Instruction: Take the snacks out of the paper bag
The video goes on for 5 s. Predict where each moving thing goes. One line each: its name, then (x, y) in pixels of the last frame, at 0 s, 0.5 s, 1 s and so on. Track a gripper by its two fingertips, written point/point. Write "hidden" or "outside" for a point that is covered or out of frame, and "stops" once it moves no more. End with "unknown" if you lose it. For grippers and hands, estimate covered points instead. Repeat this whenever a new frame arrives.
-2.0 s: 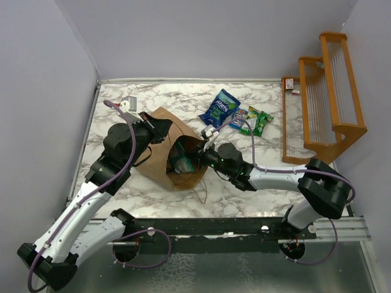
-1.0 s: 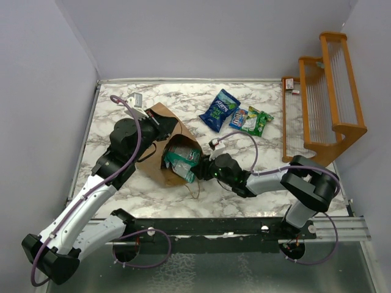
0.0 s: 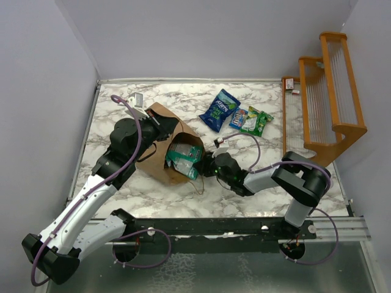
small teal snack pouch: (184, 159) (181, 157) (188, 157) (208, 155) (234, 148) (243, 151) (238, 142) (239, 144) stops
robot's left gripper: (178, 118)/(178, 118) (177, 118)/(177, 118) (178, 118)/(178, 118) (175, 117)/(175, 117) (169, 114)/(169, 114) (167, 115)/(167, 115) (167, 115)/(167, 115) (168, 116)/(168, 116) (168, 116)/(168, 116) (170, 117)/(170, 117) (162, 123)/(162, 123)
robot's right gripper: (194, 164)/(198, 164) (191, 161)/(192, 161) (188, 158)/(189, 158) (209, 151)/(210, 149) (244, 131)/(246, 131) (245, 140)/(246, 140) (237, 132)/(238, 133) (244, 145)/(253, 148) (219, 147)/(227, 144) (179, 162)/(184, 158) (168, 165)/(173, 160)

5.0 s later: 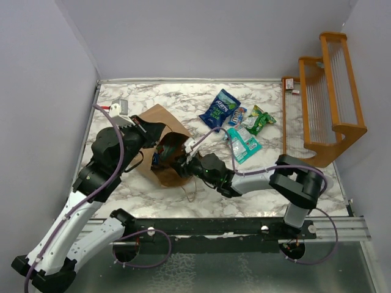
navy chip bag with white label: (152, 156) (148, 157) (148, 157) (148, 157) (151, 157) (160, 164) (176, 166) (208, 145) (218, 142) (220, 148) (232, 148)
robot's right gripper: (169, 164)/(174, 159) (157, 175)/(163, 162) (147, 173)/(152, 160) (148, 166)/(149, 164) (155, 157)/(156, 156) (171, 158)/(172, 157) (192, 155)/(193, 154) (234, 132)/(235, 131) (234, 130)/(236, 129) (232, 145)/(233, 145) (248, 148)/(256, 151)

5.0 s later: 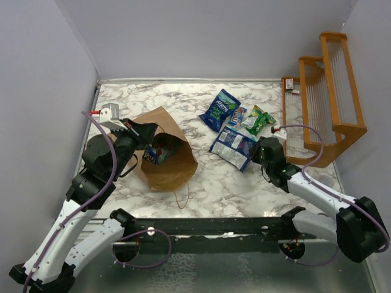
navy chip bag with white label: (233, 148) (224, 147) (211, 158) (211, 158) (211, 158) (211, 157) (208, 156) (211, 156) stops
large blue M&M's packet: (148, 153) (149, 154) (149, 154) (149, 154) (149, 154) (149, 154) hidden hidden (160, 166) (179, 161) (208, 143)
robot's right gripper: (249, 148)/(254, 150) (232, 141)/(245, 140) (231, 137)/(243, 134) (200, 173)/(204, 160) (167, 173)/(172, 166) (154, 161)/(159, 156) (149, 157)/(154, 152) (159, 153)/(160, 153) (167, 158)/(168, 157) (193, 159)/(194, 158) (228, 141)/(229, 140)

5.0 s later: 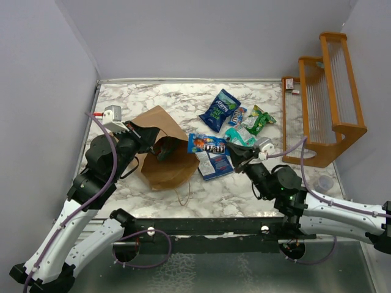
large blue M&M's packet: (207, 144) (221, 135) (222, 146) (223, 150) stops
robot's right gripper: (225, 143)/(226, 142) (239, 135)/(240, 135) (236, 150)/(237, 151) (235, 147)/(244, 149) (206, 154)/(215, 144) (180, 197)/(181, 176) (169, 178)/(167, 164) (167, 164)/(165, 152) (162, 158)/(160, 146) (159, 152)/(159, 145) (161, 146)/(161, 145)

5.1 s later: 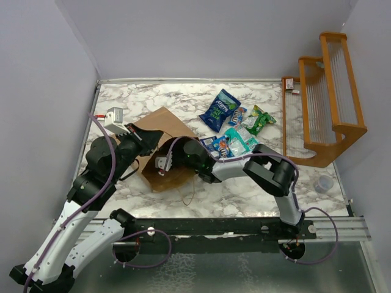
brown paper bag: (163, 150) (161, 164) (161, 164) (163, 161) (160, 159) (158, 162) (141, 169) (150, 162) stops
large teal snack bag: hidden hidden (159, 165) (180, 158) (212, 139) (218, 107) (203, 129) (213, 132) (218, 134) (221, 136) (221, 136)
robot's left gripper: (162, 131)/(162, 131) (162, 130)/(162, 130) (160, 130)/(160, 130) (158, 130)/(158, 130) (150, 131)/(151, 131) (148, 133)/(148, 133) (133, 152)/(133, 152) (159, 136)/(159, 136) (163, 143)/(163, 143) (154, 147)/(154, 147) (152, 145)/(152, 145)
robot's right gripper: (162, 146)/(162, 145) (159, 158)/(159, 157) (169, 160)/(169, 159) (189, 150)/(190, 149) (234, 118)/(235, 117) (230, 103)/(231, 102) (208, 117)/(210, 117) (219, 119)/(220, 119) (232, 124)/(243, 125) (217, 126)/(228, 116) (181, 191)/(178, 174)

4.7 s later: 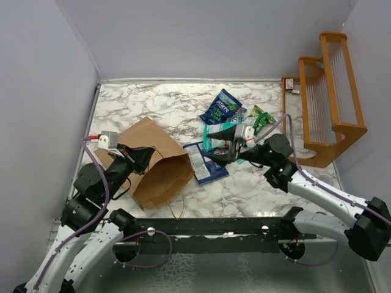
robot's left gripper: (154, 146)/(154, 146) (153, 145)/(153, 145) (151, 142)/(151, 142) (151, 142)/(151, 142) (148, 142)/(148, 142) (160, 140)/(160, 140) (168, 144)/(168, 144) (169, 144)/(170, 144) (171, 145)/(171, 145) (166, 145)/(166, 145) (148, 147)/(148, 147)
robot's right gripper: (202, 152)/(206, 135) (172, 190)/(169, 174) (152, 187)/(149, 171) (136, 177)/(133, 163) (137, 177)/(135, 163) (141, 176)/(139, 160) (136, 180)/(133, 164) (130, 173)/(129, 163) (124, 171)/(123, 163) (123, 167)/(123, 165) (137, 161)/(137, 160)

